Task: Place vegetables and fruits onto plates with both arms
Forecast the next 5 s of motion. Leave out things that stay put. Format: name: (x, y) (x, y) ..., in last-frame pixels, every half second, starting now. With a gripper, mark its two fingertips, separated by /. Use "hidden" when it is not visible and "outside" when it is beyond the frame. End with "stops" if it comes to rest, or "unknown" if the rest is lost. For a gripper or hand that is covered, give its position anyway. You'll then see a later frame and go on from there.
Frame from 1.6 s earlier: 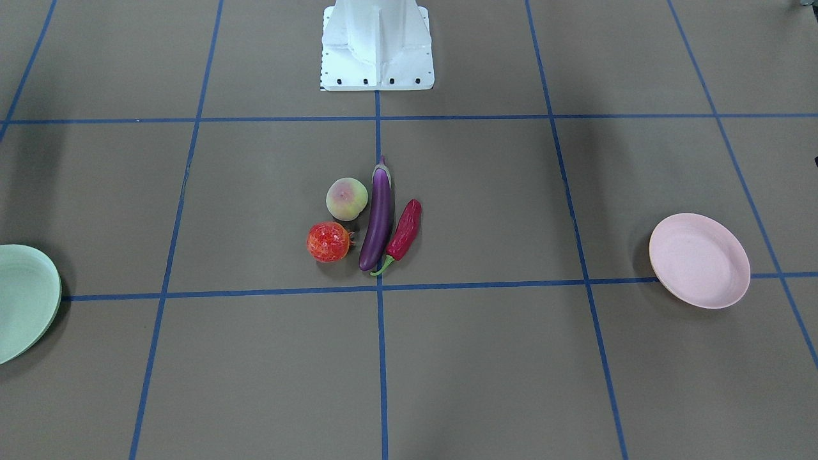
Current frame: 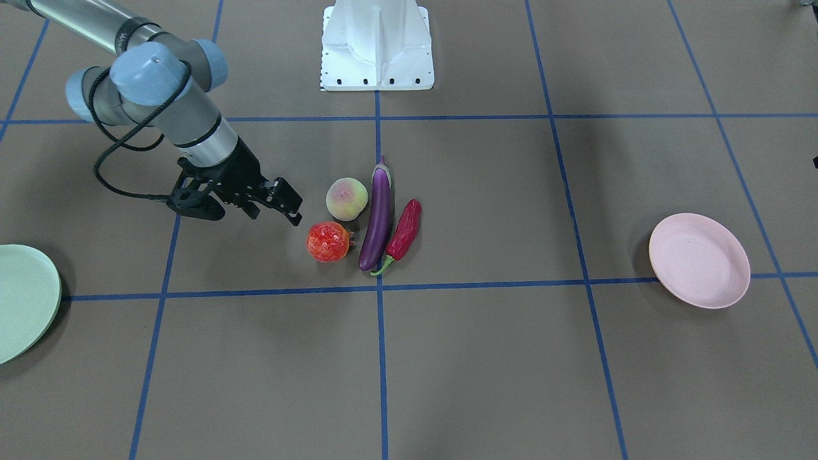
red pomegranate: (329, 241) (327, 241) (326, 241) (325, 241) (314, 249) (242, 267) (96, 295) (0, 313) hidden hidden hidden
robot's left gripper: outside/(817, 165) outside/(817, 166) outside/(817, 167) outside/(796, 169) (763, 183)/(719, 176) (639, 193)/(595, 184) (513, 196)/(467, 184) (455, 205)/(411, 194) (442, 218)/(401, 208) (434, 222)/(398, 213) (428, 221)/(397, 214)
robot's right gripper: (301, 224)/(262, 218) (333, 235)/(295, 225) (339, 240)/(302, 230) (342, 246)/(307, 236) (342, 246)/(313, 239) (263, 283)/(232, 273) (80, 323)/(46, 315) outside outside outside outside

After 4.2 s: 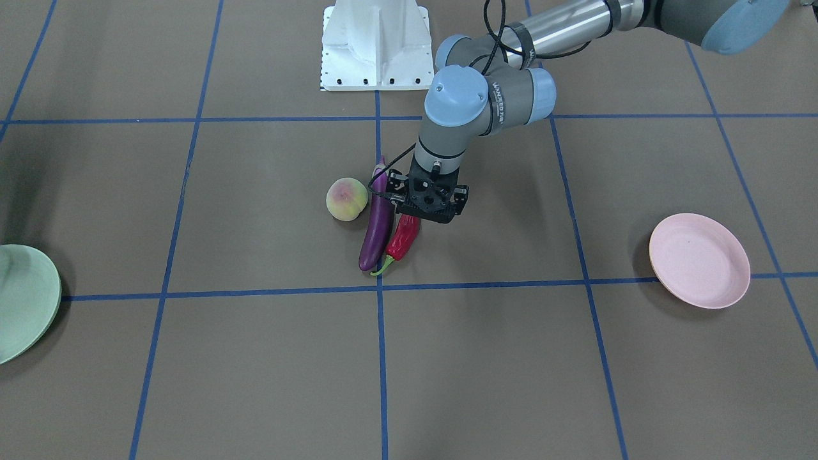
red chili pepper: (403, 234) (403, 234) (404, 234) (408, 236) (413, 239) (510, 246) (631, 256) (717, 265) (729, 271) stops
robot's left gripper: (438, 221)/(399, 212) (431, 222)/(398, 214) (425, 221)/(396, 214) (421, 223)/(397, 218) (421, 225)/(407, 221) (515, 218)/(501, 215) (652, 227)/(636, 225) (730, 244)/(714, 243) (744, 254)/(720, 251) (741, 254)/(694, 246) (707, 241)/(661, 235)
robot's right gripper: outside outside outside outside outside outside outside (85, 227)/(50, 212) (188, 215)/(155, 198) (256, 203)/(223, 188) (320, 188)/(288, 173)

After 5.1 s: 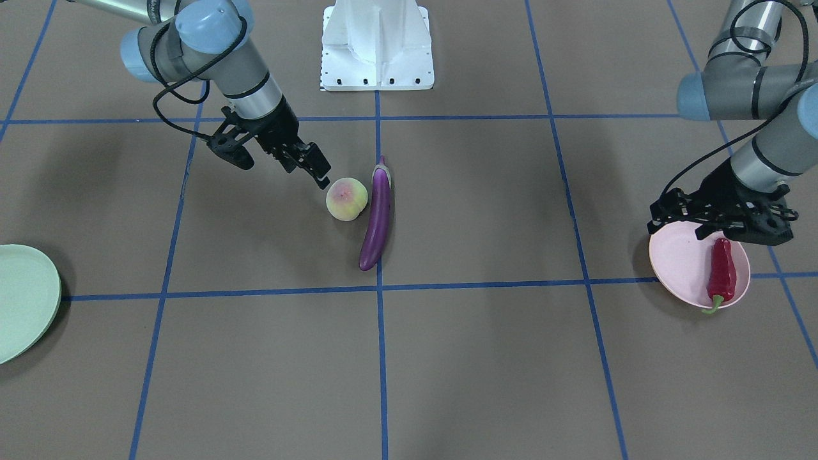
yellow-pink peach: (346, 199) (346, 199) (346, 199) (346, 199) (332, 207) (304, 219) (175, 250) (47, 280) (1, 289) stops
robot's left gripper: (697, 238)/(653, 232) (654, 221)/(612, 216) (630, 216)/(588, 211) (627, 215)/(585, 211) (602, 214)/(561, 211) (526, 207)/(484, 204) (430, 180)/(387, 175) (375, 184)/(330, 176) (383, 203)/(339, 196) (396, 213)/(355, 207) (391, 217)/(362, 213)
robot's right gripper: (327, 187)/(296, 173) (346, 192)/(318, 175) (353, 198)/(325, 180) (357, 201)/(329, 183) (357, 200)/(333, 184) (313, 222)/(294, 208) (163, 271)/(140, 257) (18, 297)/outside outside outside outside

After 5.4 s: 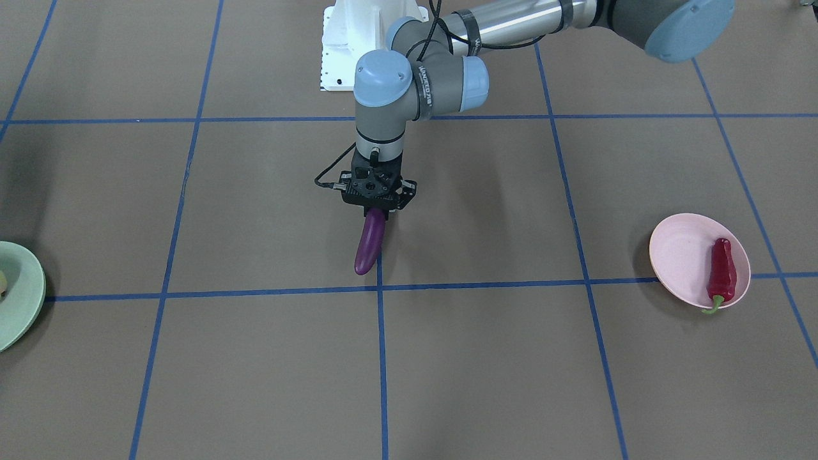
purple eggplant: (374, 221) (462, 248) (585, 244) (688, 240) (694, 240) (700, 239) stops
robot's left gripper: (386, 220)/(369, 217) (465, 242)/(446, 239) (621, 254)/(602, 250) (697, 235)/(679, 231) (716, 236)/(682, 229) (734, 239)/(685, 230) (770, 244)/(718, 233) outside/(769, 228) outside/(808, 221) outside outside

